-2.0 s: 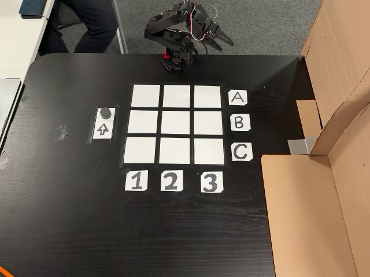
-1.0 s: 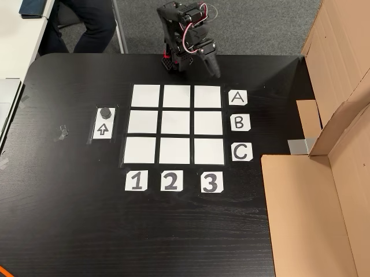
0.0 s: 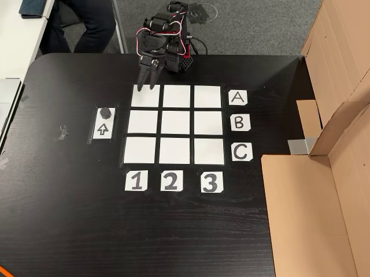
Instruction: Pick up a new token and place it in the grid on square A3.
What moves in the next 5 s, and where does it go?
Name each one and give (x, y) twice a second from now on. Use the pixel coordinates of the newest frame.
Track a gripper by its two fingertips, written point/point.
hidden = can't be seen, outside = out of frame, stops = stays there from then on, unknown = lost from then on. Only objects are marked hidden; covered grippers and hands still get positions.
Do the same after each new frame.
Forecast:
gripper: (150, 91)/(141, 94) (127, 88)/(114, 90) (114, 93)/(98, 95) (113, 91)/(93, 94) (116, 94)/(92, 100) (113, 99)/(91, 106) (110, 102)/(87, 111) (113, 108)/(92, 118) (114, 111)/(95, 121) (110, 111)/(94, 118) (108, 112)/(98, 116)

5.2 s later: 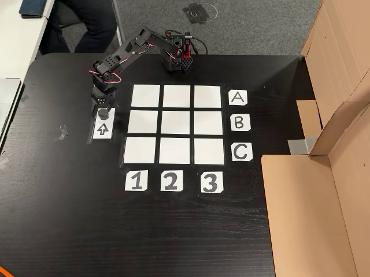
dark gray token: (103, 114) (103, 114) (103, 114) (103, 114) (103, 114) (106, 112) (139, 115) (173, 115) (198, 106) (206, 96) (205, 92)
gripper: (108, 112)/(98, 116) (108, 112)/(98, 116) (110, 114)/(101, 118) (111, 114)/(103, 117) (110, 114)/(103, 117) (114, 113)/(107, 116) (140, 118)/(135, 123) (180, 115)/(179, 121) (204, 100)/(206, 106) (205, 91)/(208, 97) (203, 88)/(206, 94)

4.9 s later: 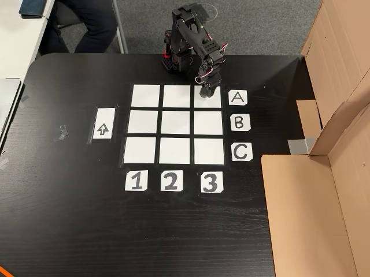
gripper: (203, 88)/(206, 94) (203, 90)/(207, 96) (205, 92)/(209, 98) (205, 92)/(209, 98) (206, 92)/(213, 103) (211, 90)/(220, 101) (213, 90)/(222, 100) (212, 87)/(219, 92) (224, 66)/(233, 64) (230, 45)/(238, 40) (227, 36)/(235, 30)

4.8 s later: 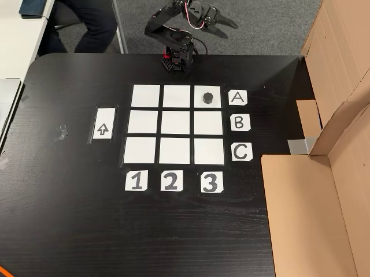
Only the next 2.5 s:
gripper: (228, 38)/(236, 32) (225, 31)/(231, 25) (221, 29)/(223, 27) (221, 31)/(221, 31) stops

